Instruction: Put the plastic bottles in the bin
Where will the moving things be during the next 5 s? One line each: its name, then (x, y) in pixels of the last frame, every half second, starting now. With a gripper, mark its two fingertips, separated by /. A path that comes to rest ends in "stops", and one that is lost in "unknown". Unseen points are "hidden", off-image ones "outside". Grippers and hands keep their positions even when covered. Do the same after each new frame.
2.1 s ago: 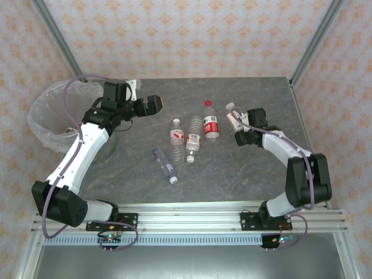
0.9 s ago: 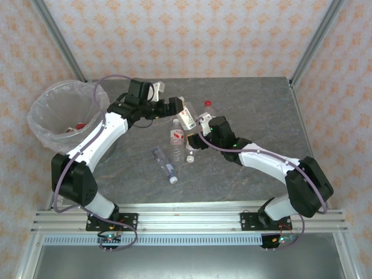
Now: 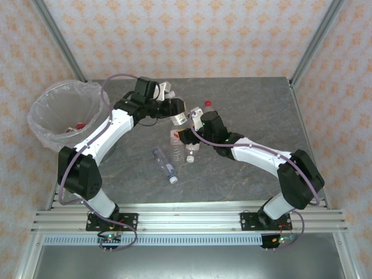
clear bottle with pale label and wide white cap: (177, 115) (178, 115) (178, 116) (177, 114) (171, 109) (149, 94) (126, 79) (95, 73) (73, 88) (70, 107) (82, 120)
robot's left gripper: (175, 111)/(185, 108) (175, 110)/(183, 108) (176, 111)/(183, 109) (175, 111)/(183, 109) (172, 107)/(180, 105) (149, 91)/(158, 89) (116, 77)/(127, 74) (84, 68)/(96, 64) (50, 82)/(61, 75) (63, 110)/(71, 102) (69, 119)/(84, 102)
robot's right gripper: (180, 132)/(191, 126) (179, 132)/(190, 127) (176, 134)/(192, 125) (185, 136)/(201, 125) (187, 137)/(204, 125) (191, 126)/(210, 117) (198, 120)/(219, 115) (199, 120)/(220, 116) (196, 120)/(217, 116) stops

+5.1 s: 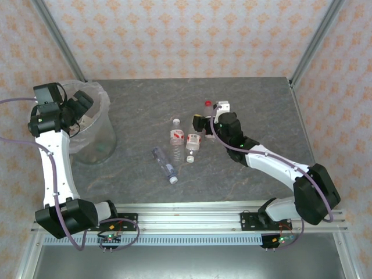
blue-tinted bottle: (164, 165) (164, 165) (164, 165) (164, 165) (164, 165) (164, 165) (164, 165) (164, 165) (164, 166) (165, 164) (165, 155)
robot's left gripper: (69, 119)/(85, 101) (74, 115)/(92, 98) (93, 107)/(115, 96) (131, 119)/(154, 112) (135, 144)/(154, 133) (147, 155)/(166, 145) (150, 158)/(168, 149) (154, 163)/(167, 156) (154, 164)/(165, 159) (157, 159)/(166, 157) (157, 149)/(166, 146)
robot's right gripper: (197, 116)/(217, 114) (198, 116)/(218, 116) (200, 115)/(219, 116) (202, 116)/(221, 118) (204, 118)/(223, 120) (204, 119)/(223, 122) (204, 120)/(224, 122) (206, 120)/(225, 122) (206, 120)/(225, 123) (206, 119)/(226, 122) (200, 120)/(219, 121)

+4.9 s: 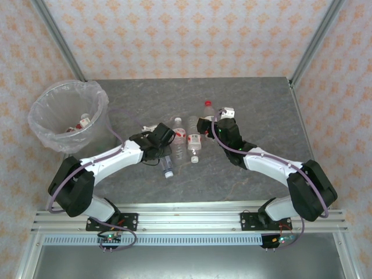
blue-tinted bottle: (165, 157) (164, 147) (153, 133) (143, 114) (126, 92) (99, 81) hidden (48, 113) (50, 116) hidden hidden
robot's left gripper: (157, 151)/(165, 148) (158, 140)/(166, 137) (146, 123)/(155, 120) (135, 106)/(144, 103) (118, 83)/(128, 79) (81, 72)/(92, 67) (41, 90)/(51, 82) (34, 109)/(42, 102) (31, 118)/(50, 102) (42, 112)/(63, 94) (70, 99)/(91, 83)
robot's right gripper: (202, 119)/(221, 121) (192, 124)/(210, 122) (184, 124)/(202, 119) (181, 123)/(199, 118) (181, 123)/(199, 118) (181, 123)/(199, 118) (181, 123)/(199, 117) (181, 122)/(198, 117) (180, 121)/(198, 116) (185, 119)/(204, 116) (196, 118)/(216, 118)

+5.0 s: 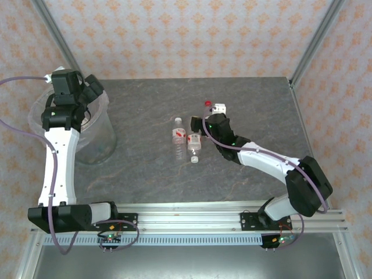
red-capped bottle with red label: (210, 121) (210, 121) (210, 121) (213, 120) (215, 119) (217, 119) (219, 115) (211, 113) (193, 112) (176, 112) (172, 111)
robot's left gripper: (70, 98)/(91, 83) (103, 88)/(126, 78) (121, 87)/(144, 81) (120, 90)/(144, 84) (118, 93)/(142, 88) (117, 95)/(141, 89) (121, 96)/(144, 90) (146, 102)/(166, 98) (158, 103)/(174, 99) (164, 103)/(179, 96) (167, 104)/(181, 98)
robot's right gripper: (196, 118)/(217, 118) (209, 118)/(229, 121) (209, 128)/(226, 129) (206, 131)/(221, 130) (209, 134)/(222, 133) (213, 133)/(224, 132) (220, 134)/(230, 134) (207, 129)/(217, 128) (191, 129)/(200, 127) (177, 130)/(184, 126) (171, 127)/(179, 123)

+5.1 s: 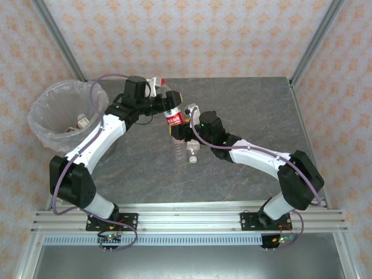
red-capped bottle with red label: (172, 110) (171, 109) (170, 110) (166, 109) (156, 105) (144, 97) (124, 84) (97, 76) (79, 75) (74, 84) (80, 99)
robot's left gripper: (168, 104)/(181, 99) (169, 104)/(178, 101) (167, 105)/(176, 101) (162, 104)/(171, 100) (152, 100)/(162, 97) (140, 94)/(152, 91) (116, 79)/(131, 76) (87, 70)/(103, 65) (63, 72)/(79, 65) (50, 80)/(64, 71) (64, 97)/(76, 88)
robot's right gripper: (171, 127)/(178, 123) (169, 126)/(176, 123) (169, 129)/(181, 123) (184, 125)/(202, 117) (198, 116)/(219, 116) (197, 117)/(218, 117) (196, 115)/(217, 115) (194, 116)/(214, 116) (191, 116)/(212, 116) stops

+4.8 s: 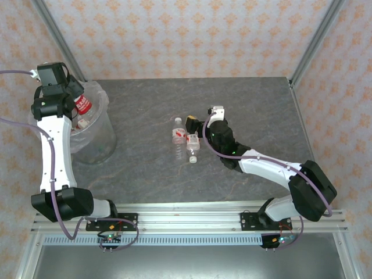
red-capped bottle with red label: (76, 96) (86, 103) stops
large clear bottle with white and orange label: (193, 138) (193, 138) (193, 138) (193, 138) (198, 138) (203, 138) (206, 137) (207, 137) (209, 137) (205, 130) (197, 124)
robot's left gripper: (59, 93)/(71, 84) (69, 106)/(86, 93) (74, 101)/(93, 85) (88, 92)/(106, 80) (103, 89)/(121, 80) (102, 89)/(121, 80) (102, 90)/(121, 80) (105, 90)/(124, 81) (125, 91)/(144, 84) (142, 90)/(160, 84) (158, 101)/(174, 94)
robot's right gripper: (191, 117)/(211, 116) (189, 117)/(209, 117) (190, 117)/(211, 117) (197, 123)/(217, 124) (191, 140)/(209, 141) (195, 142)/(213, 145) (198, 147)/(215, 147) (201, 147)/(217, 147) (204, 146)/(217, 146) (206, 141)/(218, 142) (194, 136)/(205, 135)

